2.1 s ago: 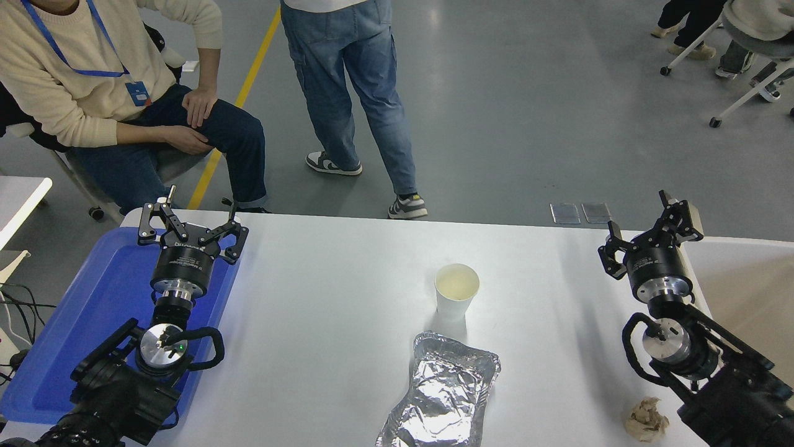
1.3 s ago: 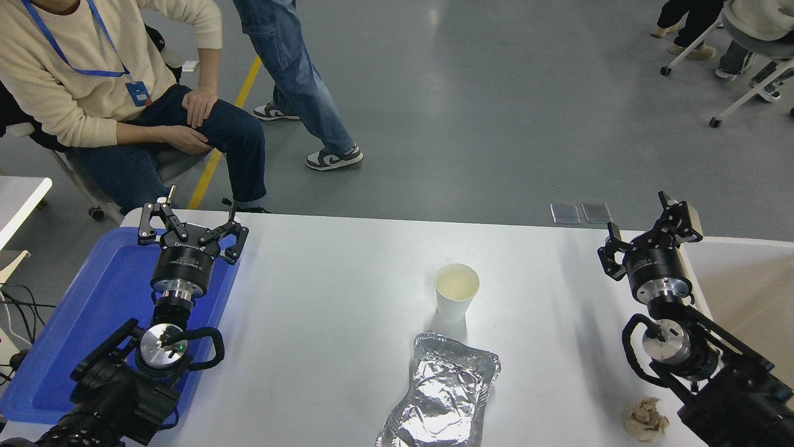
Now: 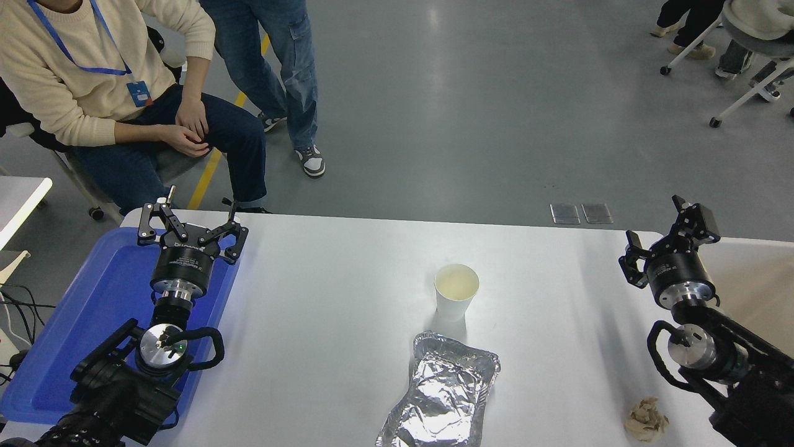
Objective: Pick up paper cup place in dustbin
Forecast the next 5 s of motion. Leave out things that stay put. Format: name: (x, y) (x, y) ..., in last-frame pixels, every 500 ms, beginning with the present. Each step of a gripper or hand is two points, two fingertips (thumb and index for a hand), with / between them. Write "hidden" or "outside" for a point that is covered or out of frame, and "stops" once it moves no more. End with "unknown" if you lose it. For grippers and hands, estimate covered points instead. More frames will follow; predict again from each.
left hand: (202, 139)/(207, 149) (168, 101)/(175, 117) (174, 122)/(176, 136) (188, 139)/(183, 151) (183, 151)/(181, 161) (180, 161)/(181, 170) (184, 162)/(186, 171) (194, 151)/(197, 160) (191, 131)/(194, 140) (154, 118)/(158, 128) (115, 96)/(120, 105)
right hand: (179, 123)/(192, 139) (196, 187)/(205, 199) (186, 176)/(192, 189) (187, 157)/(191, 167) (149, 133)/(160, 148) (113, 112)/(120, 129) (108, 101)/(112, 115) (130, 103)/(139, 115) (163, 113)/(172, 125) (143, 100)/(146, 115) (97, 63)/(92, 81)
robot's right gripper: (672, 198)/(630, 230) (661, 196)/(639, 238) (632, 200)/(640, 240) (613, 219)/(642, 251) (610, 255)/(655, 278) (614, 234)/(670, 241) (615, 186)/(681, 180) (581, 172)/(647, 161) (528, 192)/(589, 176) (502, 202)/(560, 188) (482, 239)/(532, 228)

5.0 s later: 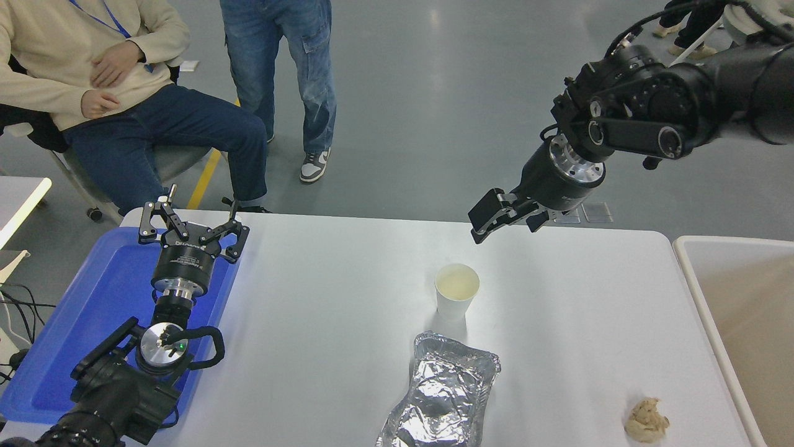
white paper cup: (455, 293) (455, 293) (455, 293) (455, 293) (455, 293) (452, 300) (458, 282) (494, 261) (540, 185) (573, 160) (630, 157)
left hand: (114, 96)/(119, 104) (129, 115)/(133, 121) stops
right hand: (96, 62)/(91, 81) (77, 3)/(57, 18) outside outside outside outside outside outside outside outside outside
robot's right gripper: (481, 240)/(532, 228) (456, 252)/(500, 240) (462, 269)/(504, 259) (463, 286)/(500, 280) (471, 287)/(489, 284) (470, 300)/(470, 300) (471, 286)/(471, 286) (517, 255)/(517, 255) (560, 181)/(560, 181) (594, 154)/(594, 154) (652, 148)/(652, 148)

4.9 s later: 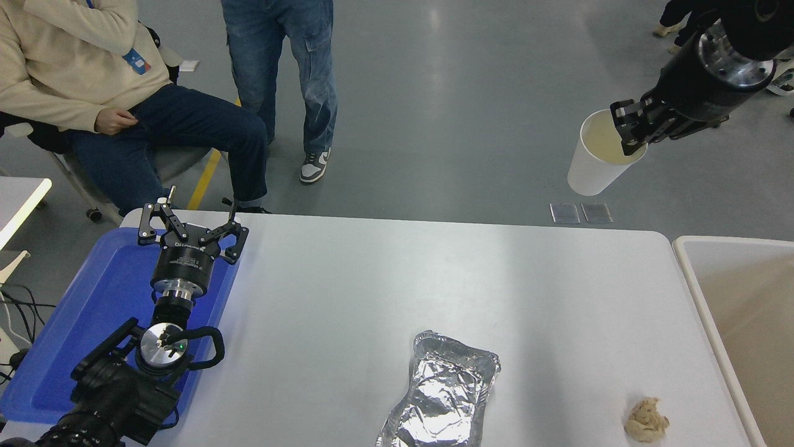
white paper cup: (604, 151) (734, 180) hidden hidden hidden hidden (790, 337) (790, 339) (785, 345) hidden hidden
right hand: outside outside outside outside (163, 133)/(170, 149) (157, 136)/(165, 151) (155, 137)/(164, 152) (155, 139)/(164, 153) (154, 140)/(165, 156) (148, 138)/(159, 153) (145, 137)/(156, 151)
robot's right gripper: (634, 148)/(634, 148) (764, 177)/(764, 177) outside outside outside outside outside outside outside outside outside

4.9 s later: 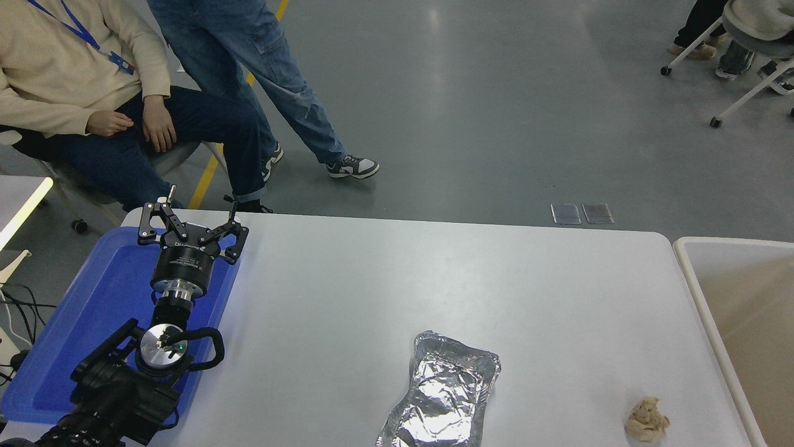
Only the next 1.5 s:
robot's right gripper: outside outside (744, 194)/(725, 241) (676, 177)/(640, 215)

